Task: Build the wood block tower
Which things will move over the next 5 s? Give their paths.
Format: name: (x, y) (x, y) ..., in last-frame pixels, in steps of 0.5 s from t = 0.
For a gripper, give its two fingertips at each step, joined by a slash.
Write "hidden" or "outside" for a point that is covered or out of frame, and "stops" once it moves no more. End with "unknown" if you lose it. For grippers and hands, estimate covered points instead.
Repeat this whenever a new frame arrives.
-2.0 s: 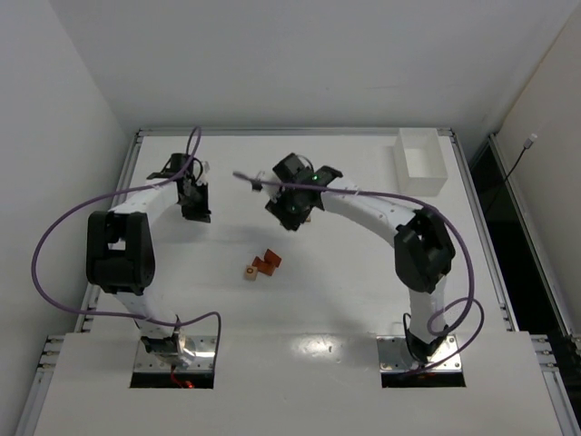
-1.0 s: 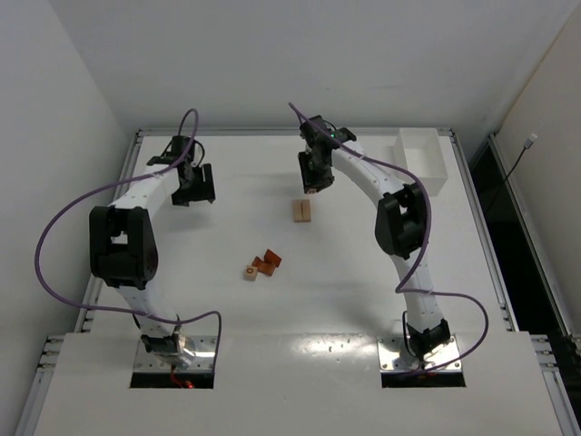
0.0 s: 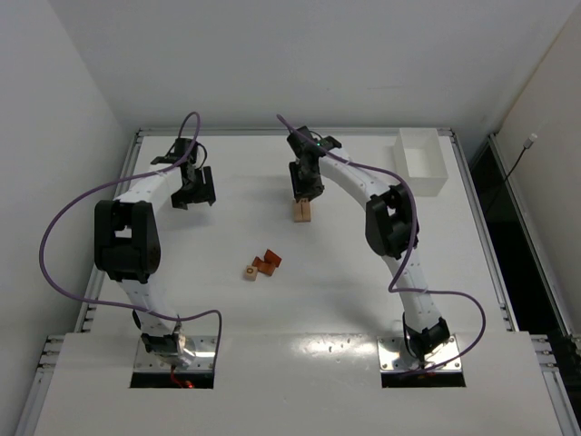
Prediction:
robot's left gripper: (192, 208)/(211, 204) (192, 208)/(211, 204) (193, 210)/(212, 206) (194, 211)/(213, 208) (187, 219)/(210, 215) (164, 221)/(191, 212) (164, 224)/(191, 216) (159, 227)/(186, 217) stops
robot's right gripper: (299, 200)/(305, 199) (300, 206)/(306, 205) (299, 207)/(305, 206) (293, 208)/(311, 206) (293, 194)/(312, 181) (279, 244)/(275, 225) (255, 258)/(252, 248) (250, 270)/(250, 258) (251, 276)/(251, 263) (247, 279)/(247, 267) (247, 283)/(247, 270)

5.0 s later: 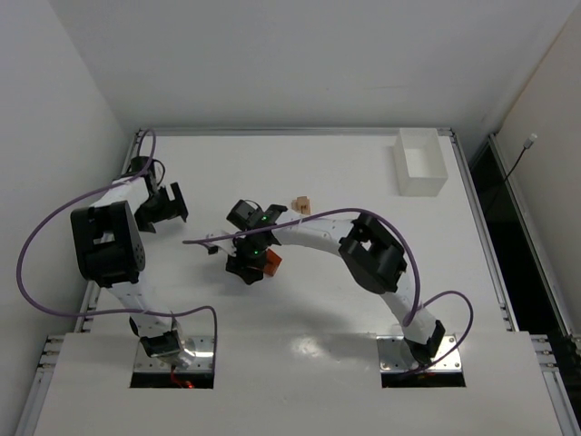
light wood cube with ring marking: hidden hidden hidden (304, 196) (306, 215) (304, 214) (304, 210) stops
robot's left gripper: (159, 231)/(185, 220) (161, 232)/(187, 222) (167, 214)/(195, 207) (169, 215)/(196, 208) (168, 216)/(196, 209) (168, 217)/(196, 210) (169, 218)/(197, 211) (170, 219)/(198, 213) (171, 219)/(198, 212) (173, 218)/(201, 212) (242, 226)/(259, 237)
robot's right gripper: (247, 283)/(247, 270) (248, 276)/(248, 270) (278, 200)/(283, 196) (301, 194)/(307, 193) (301, 214)/(307, 214) (299, 213)/(305, 213) (301, 210)/(307, 210) (299, 208)/(305, 208) (297, 208)/(306, 208) (296, 210)/(312, 207) (338, 190)/(354, 184)

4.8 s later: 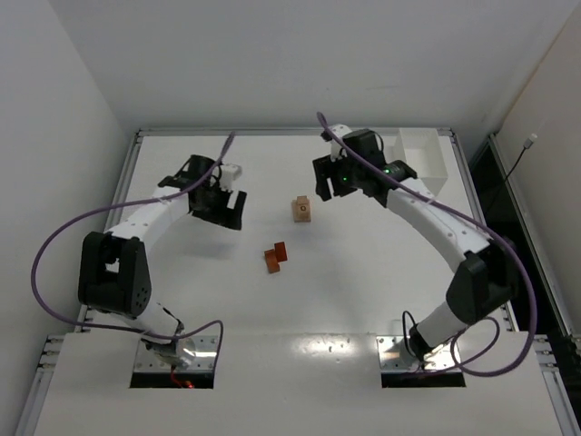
red-brown arch block: (271, 261) (271, 261) (271, 261) (271, 261) (271, 261) (271, 261) (272, 257) (272, 213) (281, 186) stops
robot's left gripper: (220, 221)/(242, 228) (256, 230)/(265, 240) (263, 246)/(268, 254) (265, 250)/(269, 258) (271, 248)/(274, 254) (272, 250)/(274, 255) (274, 251)/(274, 251) (269, 205)/(269, 206) (271, 179)/(271, 179) (278, 179)/(279, 180) (278, 182)/(278, 182)
robot's right gripper: (318, 190)/(335, 183) (350, 202)/(367, 197) (365, 200)/(382, 196) (366, 201)/(382, 197) (365, 201)/(382, 198) (367, 204)/(383, 201) (362, 200)/(377, 198) (340, 190)/(353, 191) (315, 166)/(323, 169) (302, 165)/(306, 168) (299, 177)/(297, 178)

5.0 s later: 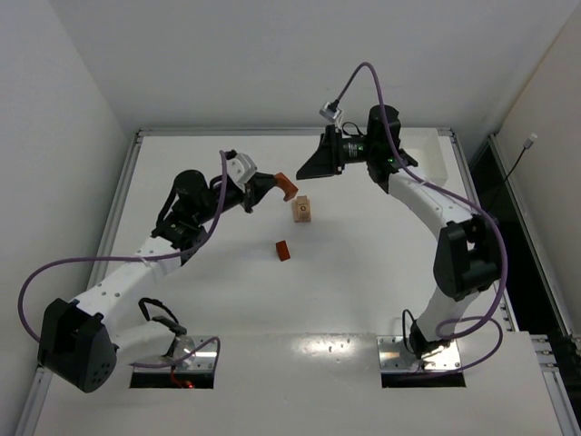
red-brown arch block: (285, 186) (285, 204) (289, 211) (289, 210) (290, 208) (290, 207) (293, 206) (299, 205) (304, 196) (318, 190) (321, 183)
robot's left gripper: (278, 182)/(278, 182) (278, 200)/(279, 200) (282, 208)/(283, 208) (282, 206)/(283, 206) (282, 205)/(283, 206) (282, 204)/(283, 205) (282, 204)/(282, 204) (277, 191)/(287, 214) (255, 176)/(270, 193) (228, 162)/(257, 171) (204, 172)/(236, 174)
robot's right gripper: (299, 177)/(297, 178) (303, 188)/(300, 191) (299, 194)/(296, 197) (296, 198)/(293, 201) (294, 202)/(290, 205) (293, 207)/(290, 209) (292, 207)/(290, 208) (293, 209)/(292, 209) (307, 198)/(308, 199) (319, 186)/(325, 184) (321, 181)/(327, 179)

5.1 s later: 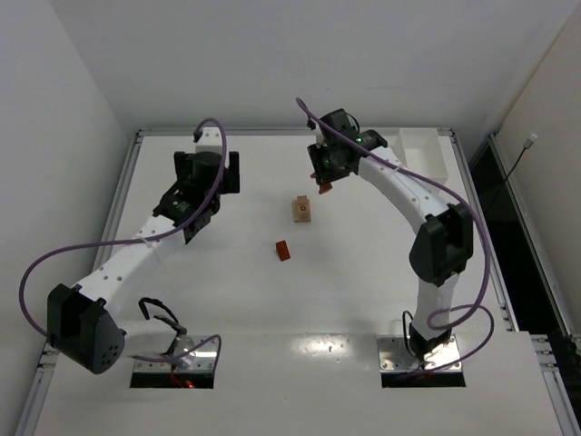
red-brown arch block: (321, 182) (322, 185) (348, 193) (346, 207) (345, 206) (345, 207) (340, 208) (342, 207) (341, 200) (322, 189) (307, 187)
robot's right gripper: (319, 181)/(325, 179) (320, 185)/(326, 183) (346, 193)/(352, 192) (342, 205)/(348, 204) (342, 204)/(348, 203) (339, 207)/(351, 204) (336, 208)/(343, 206) (340, 206)/(345, 205) (341, 195)/(346, 194) (315, 186)/(320, 185) (304, 189)/(310, 188)

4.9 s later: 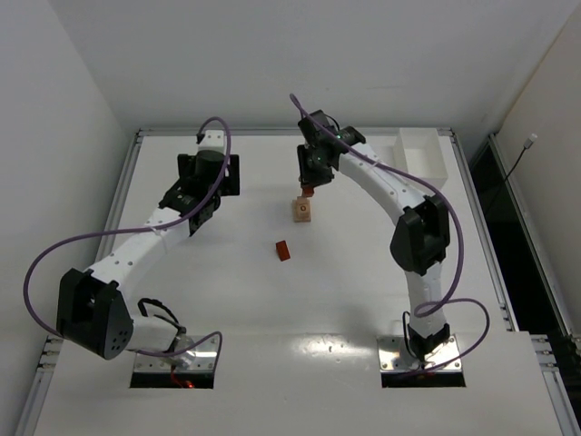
red-brown arch block: (307, 186) (305, 194) (302, 197) (303, 199) stops
robot's left gripper: (199, 178)/(230, 179) (198, 178)/(229, 179) (198, 180)/(228, 181) (198, 179)/(228, 180) (198, 179)/(229, 180) (199, 179)/(229, 180) (199, 179)/(230, 180) (199, 179)/(229, 180) (225, 198)/(253, 204) (257, 233)/(267, 241) (271, 234)/(277, 246)
robot's right gripper: (304, 185)/(309, 185) (301, 195)/(307, 195) (298, 198)/(304, 197) (300, 198)/(305, 198) (301, 198)/(306, 198) (301, 199)/(306, 199) (297, 200)/(309, 199) (295, 197)/(311, 194) (339, 180)/(355, 174) (386, 191)/(402, 188) (391, 197)/(407, 195)

